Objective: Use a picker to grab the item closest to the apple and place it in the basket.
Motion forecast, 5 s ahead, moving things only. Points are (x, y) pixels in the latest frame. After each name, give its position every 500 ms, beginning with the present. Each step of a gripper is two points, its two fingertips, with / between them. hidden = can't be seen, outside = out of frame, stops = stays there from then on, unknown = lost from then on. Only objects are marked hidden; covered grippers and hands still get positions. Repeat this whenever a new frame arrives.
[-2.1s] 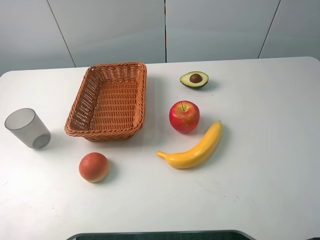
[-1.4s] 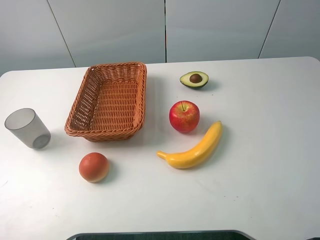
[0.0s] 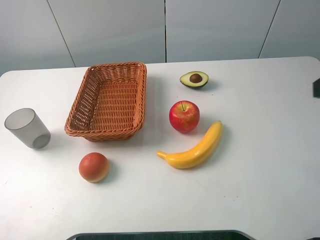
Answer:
yellow banana: (197, 151) (197, 151) (197, 151) (197, 151) (197, 151) (196, 153) (195, 160) (197, 158) (204, 150) (206, 132) (162, 104)
black robot gripper: outside outside (189, 138)/(229, 146) (185, 142)/(225, 152) (185, 146)/(223, 156) (187, 149)/(219, 159) (195, 153)/(211, 158) (196, 151)/(212, 157) (202, 144)/(220, 149) (200, 125)/(222, 125) (157, 98)/(177, 94)

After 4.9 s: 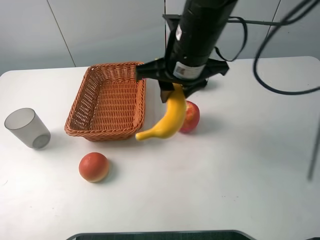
yellow banana: (169, 109) (141, 88) (113, 67) (113, 80) (115, 88) (116, 96) stops
black robot gripper: (163, 103)/(184, 98) (136, 83)/(154, 80) (110, 64)/(125, 62) (110, 77)/(125, 75) (106, 78)/(131, 74) (103, 78)/(138, 73) (129, 78)/(168, 74) (196, 92)/(238, 91) (271, 93)/(314, 94) outside outside

